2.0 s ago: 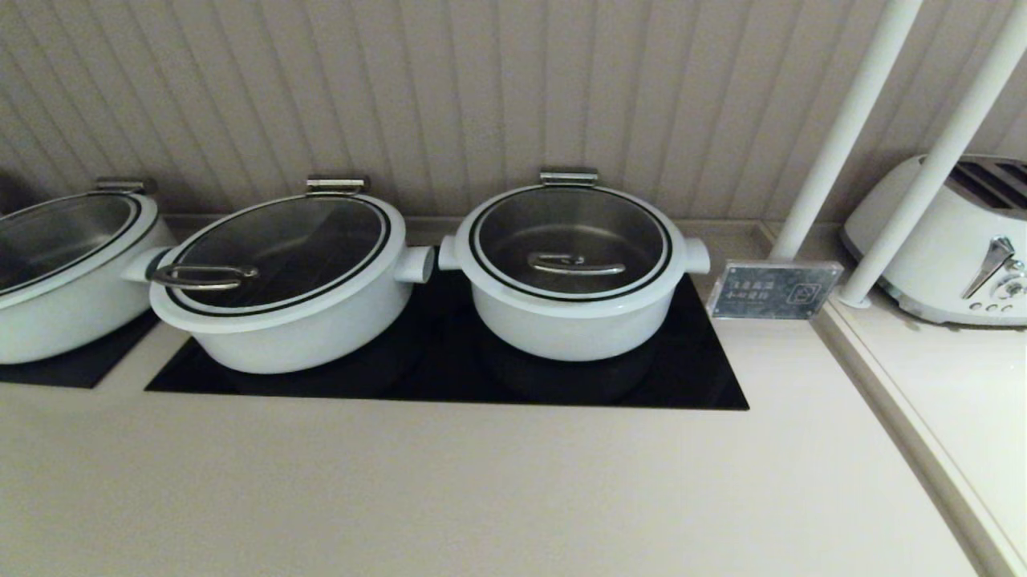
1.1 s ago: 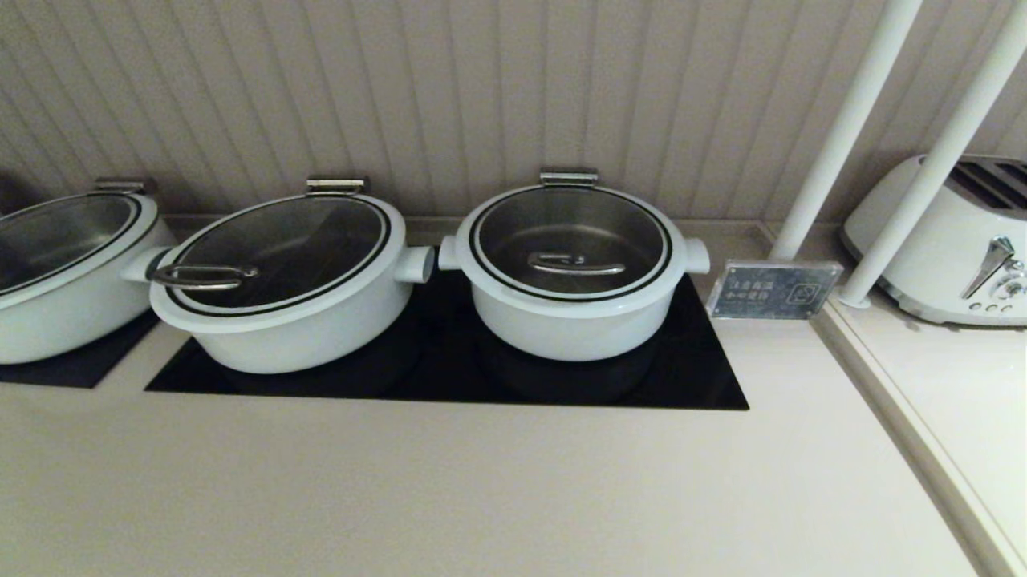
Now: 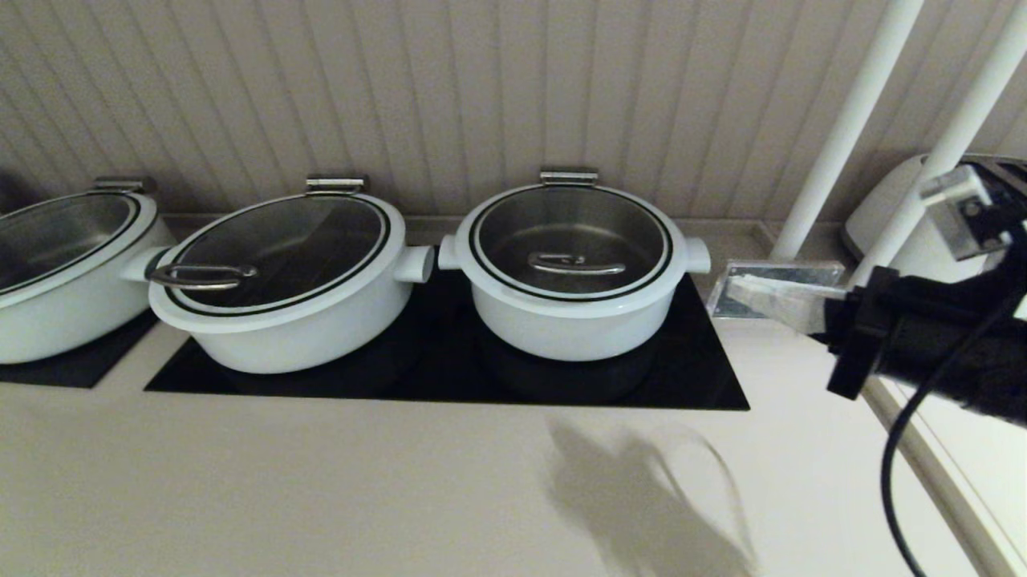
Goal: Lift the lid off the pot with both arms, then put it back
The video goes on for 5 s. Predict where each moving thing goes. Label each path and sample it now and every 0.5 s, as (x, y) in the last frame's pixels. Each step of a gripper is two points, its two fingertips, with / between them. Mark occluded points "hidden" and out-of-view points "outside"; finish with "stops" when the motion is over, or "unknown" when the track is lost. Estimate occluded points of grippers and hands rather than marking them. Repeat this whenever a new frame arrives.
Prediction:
robot's left gripper: outside outside outside outside outside outside outside outside (33, 476)/(37, 479) (147, 417)/(150, 420) (288, 323)/(291, 326)
robot's right gripper: (721, 287)/(722, 285) (611, 315)/(613, 313) (591, 300)/(594, 299) (577, 295)/(579, 294) (584, 285)/(586, 284) (584, 271)/(586, 270) (585, 262)/(588, 261) (588, 257)/(591, 256) (587, 238)/(589, 238) (584, 225)/(586, 224) (585, 223)/(587, 222)

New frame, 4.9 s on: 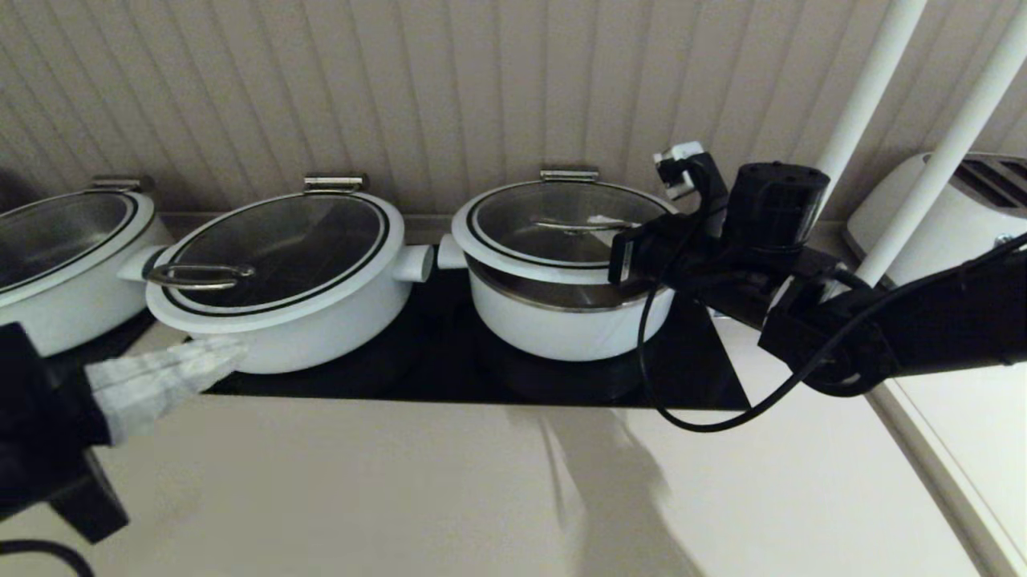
robot's left gripper: (245, 340)/(247, 342) (364, 347)/(367, 350) (446, 331)/(448, 333) (475, 346)/(477, 348) (485, 327)/(487, 329) (497, 311)/(499, 312) (503, 310)/(505, 312) (486, 343)/(488, 345) stops
robot's right gripper: (584, 223)/(586, 222) (586, 224)/(588, 223) (587, 222)/(589, 221) (589, 218)/(591, 217) (589, 213)/(592, 212) (590, 209)/(592, 209) (591, 207)/(593, 206) (589, 210)/(591, 210) (577, 258)/(579, 257) (585, 267)/(587, 266) (580, 254)/(582, 253)

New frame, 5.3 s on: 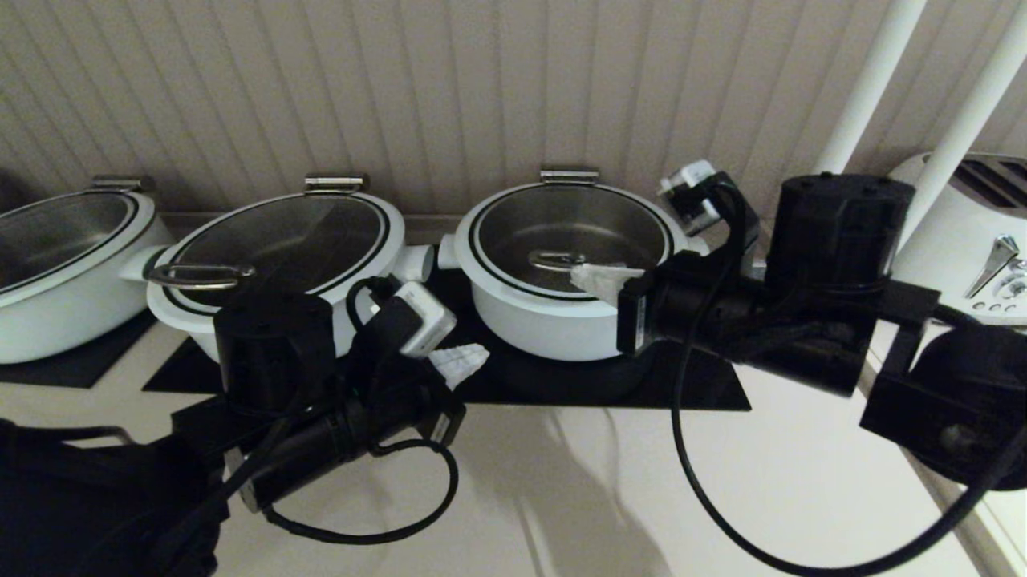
robot's left gripper: (484, 349)/(486, 351) (483, 349)/(485, 351) (482, 355)/(484, 357) (480, 360)/(482, 361) (480, 361)/(482, 363) (481, 362)/(483, 364) (482, 357)/(484, 358) (486, 342)/(488, 344) (488, 332)/(490, 334) (496, 306)/(498, 307) (499, 309)/(501, 311)
robot's right gripper: (568, 278)/(570, 276) (575, 327)/(577, 326) (573, 308)/(575, 307) (585, 288)/(587, 287) (579, 275)/(581, 275) (583, 256)/(585, 256) (585, 246)/(587, 245) (584, 231)/(586, 230) (584, 225)/(586, 224) stops

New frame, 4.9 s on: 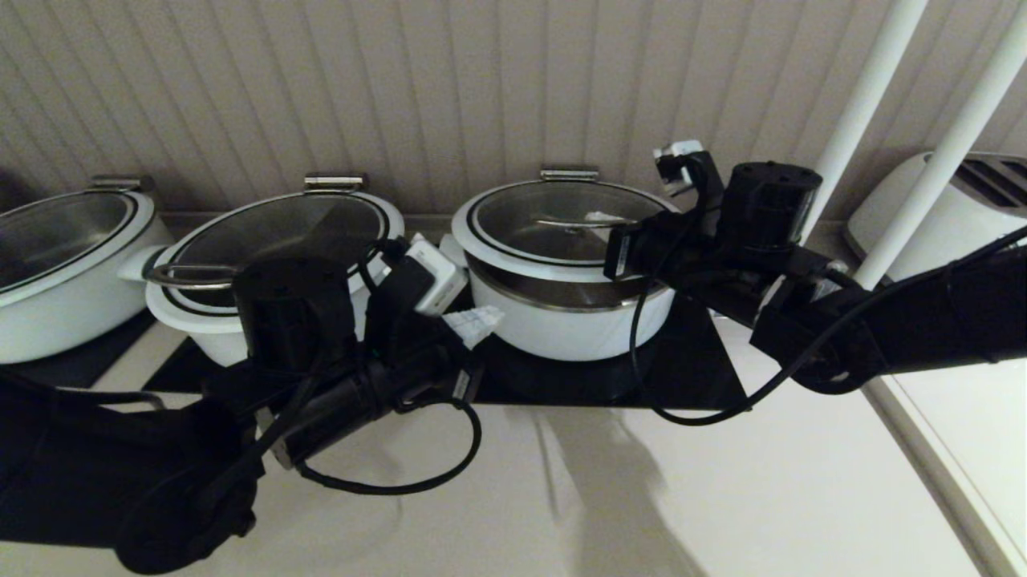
robot's left gripper: (498, 310)/(500, 312) (507, 292)/(509, 293) (510, 293)/(512, 295) (515, 285)/(517, 287) (515, 277)/(518, 278) (512, 265)/(514, 266) (513, 258)/(515, 259) (511, 259)/(513, 260) (512, 261)/(514, 262) (513, 257)/(515, 258) (510, 253)/(512, 254)
robot's right gripper: (584, 218)/(587, 218) (584, 218)/(587, 217) (583, 211)/(586, 210) (584, 208)/(586, 208) (585, 205)/(587, 204) (586, 201)/(588, 201) (590, 204)/(592, 204) (610, 205)/(612, 204) (643, 191)/(645, 191) (673, 198)/(675, 198) (704, 276)/(707, 276)

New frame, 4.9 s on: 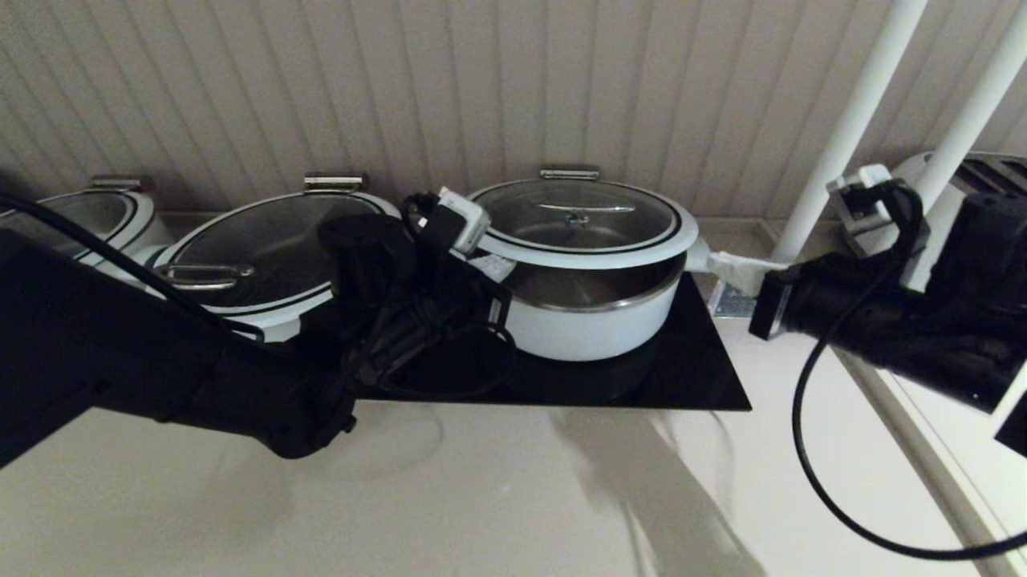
glass pot lid with white rim and metal handle: (573, 221) (573, 221) (575, 220) (575, 220) (576, 208) (577, 196) (578, 180) (579, 154) (581, 135) (581, 128) (582, 122)
robot's left gripper: (511, 253)/(513, 254) (510, 252)/(512, 253) (507, 250)/(509, 251) (508, 247)/(510, 248) (509, 250)/(511, 251) (509, 251)/(511, 252) (505, 259)/(507, 260) (504, 256)/(506, 257) (501, 261)/(503, 263) (479, 248)/(481, 249) (365, 240)/(368, 241)
robot's right gripper: (702, 263)/(704, 262) (706, 335)/(708, 334) (667, 301)/(669, 300) (642, 286)/(644, 285) (642, 262)/(644, 262) (648, 225)/(650, 224) (650, 192)/(652, 191) (653, 158)/(656, 158) (660, 128)/(662, 128) (664, 124)/(667, 124) (672, 119)/(675, 118)

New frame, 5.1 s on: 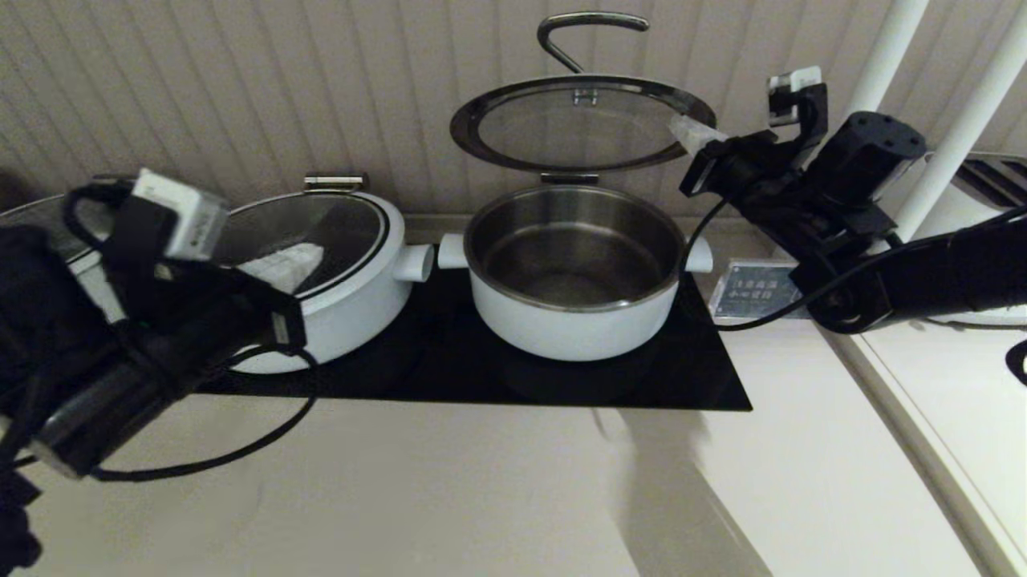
glass pot lid with white rim and metal handle: (583, 120) (583, 113) (583, 113) (583, 112) (584, 103) (586, 96) (588, 90) (590, 87) (592, 85) (596, 84) (601, 84)
robot's left gripper: (315, 249)/(318, 250) (141, 293)/(145, 294) (46, 378)/(51, 378) (5, 535)/(10, 536) outside stops
robot's right gripper: (675, 120)/(677, 120) (672, 112)/(674, 111) (668, 116)/(670, 116) (669, 116)/(671, 116) (672, 107)/(674, 107) (676, 105)/(678, 104) (683, 95)/(685, 94) (686, 88)/(688, 88) (688, 83)/(691, 83) (696, 81)/(698, 81) (705, 81)/(707, 80)

